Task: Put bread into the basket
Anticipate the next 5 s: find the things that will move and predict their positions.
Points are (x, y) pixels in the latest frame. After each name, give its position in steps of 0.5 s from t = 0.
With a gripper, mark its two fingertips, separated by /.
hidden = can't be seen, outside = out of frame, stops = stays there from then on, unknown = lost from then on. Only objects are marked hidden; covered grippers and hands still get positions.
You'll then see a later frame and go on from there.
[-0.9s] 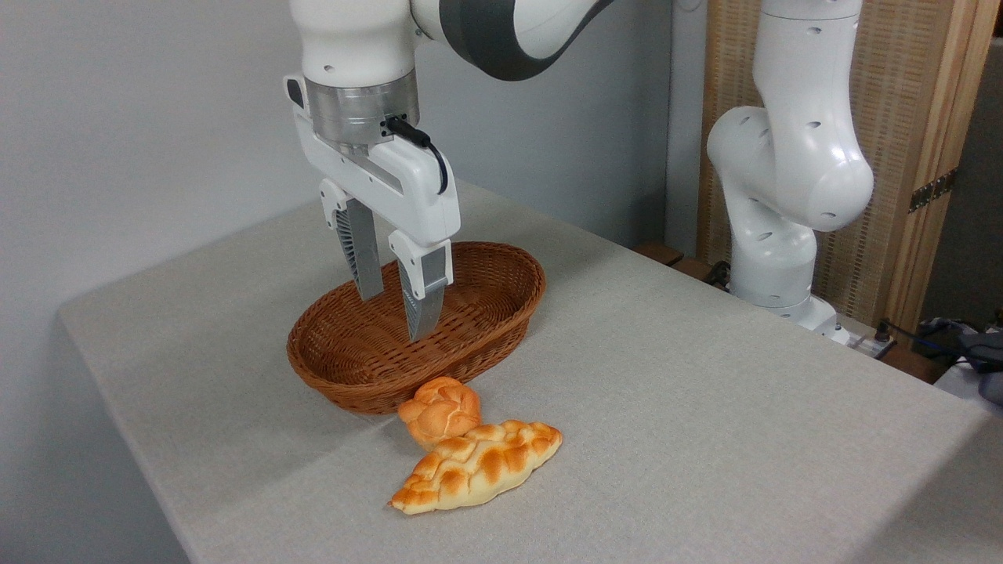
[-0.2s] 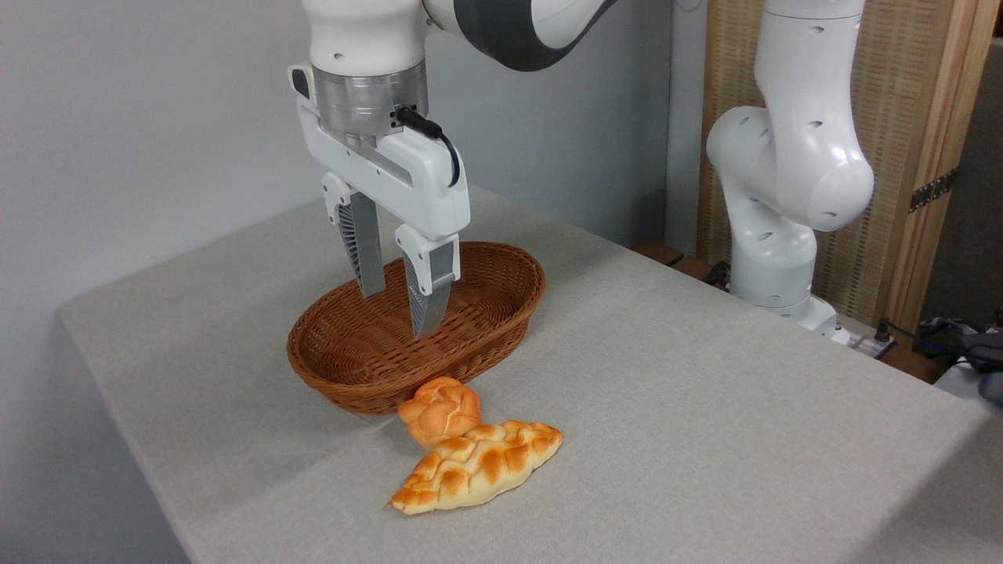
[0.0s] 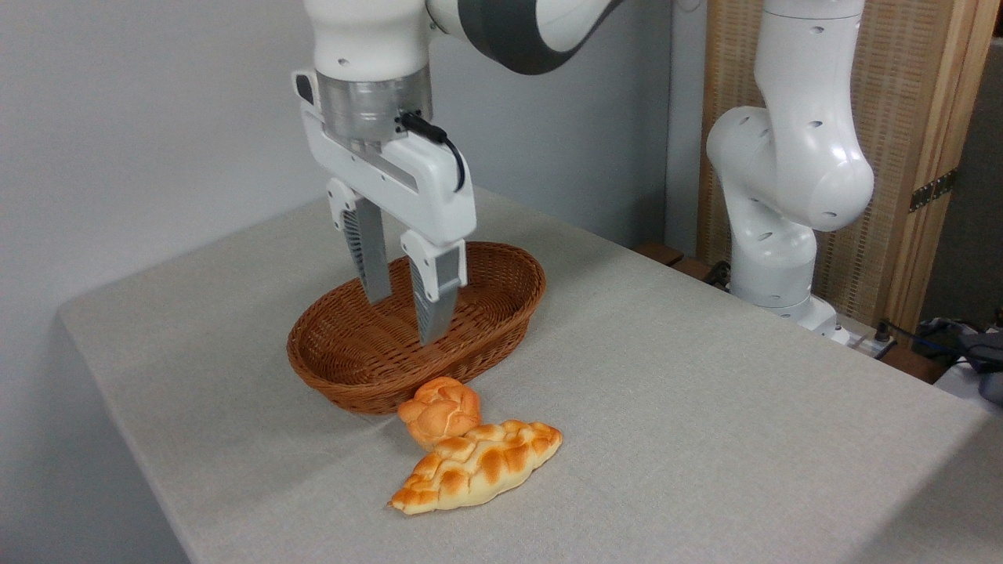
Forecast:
long braided bread: (476, 465) (476, 465) (476, 465) (476, 465) (478, 468) (479, 472) (478, 472) (486, 479) (437, 420) (403, 368) (369, 316)
robot gripper: (379, 299)/(433, 342) (401, 370)/(461, 417) (445, 421)/(500, 475) (453, 447)/(506, 497) (459, 450)/(505, 498) (464, 457)/(497, 491) (467, 461)/(492, 486) (472, 462)/(495, 486) (425, 398)/(448, 420) (390, 348)/(413, 369) (356, 298)/(378, 319)

